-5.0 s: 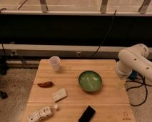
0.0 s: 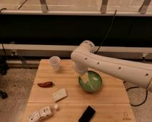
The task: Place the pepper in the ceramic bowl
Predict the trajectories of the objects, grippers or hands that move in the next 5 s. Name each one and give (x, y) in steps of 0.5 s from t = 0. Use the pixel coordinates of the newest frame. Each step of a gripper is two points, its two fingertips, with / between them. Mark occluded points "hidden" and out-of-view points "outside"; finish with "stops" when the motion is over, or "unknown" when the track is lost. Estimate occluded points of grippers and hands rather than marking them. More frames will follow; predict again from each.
robot's right gripper: (84, 82)/(72, 69) (80, 82)/(67, 71) (78, 82)/(63, 72) (74, 83)/(60, 73) (71, 83)/(56, 75) (68, 84)/(53, 76) (66, 84)/(50, 78) (64, 85)/(48, 80) (63, 85)/(47, 82) (61, 86)/(46, 83) (60, 86)/(44, 84)

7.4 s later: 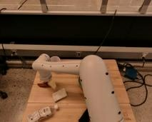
dark red chili pepper: (46, 84) (44, 88) (45, 88) (46, 87) (50, 84) (55, 82) (59, 80) (63, 78) (67, 77) (71, 76) (74, 76)
robot's right gripper: (53, 89)/(42, 83) (50, 88)/(46, 86) (48, 86)/(48, 86) (50, 85)/(49, 85) (53, 83)/(52, 82) (58, 80)/(58, 80) (62, 79)/(61, 78) (67, 77)/(67, 77) (71, 76)/(70, 76) (74, 76)/(73, 76) (78, 76)/(77, 76)

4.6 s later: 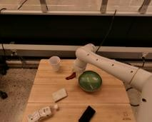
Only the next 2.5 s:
dark red chili pepper: (71, 76) (74, 76) (78, 76) (79, 75) (81, 75) (82, 75)
robot's right gripper: (74, 76)/(74, 76) (78, 76)/(77, 76) (80, 76)/(79, 75) (81, 76)/(80, 76) (82, 77)/(82, 76) (83, 77)/(83, 76)

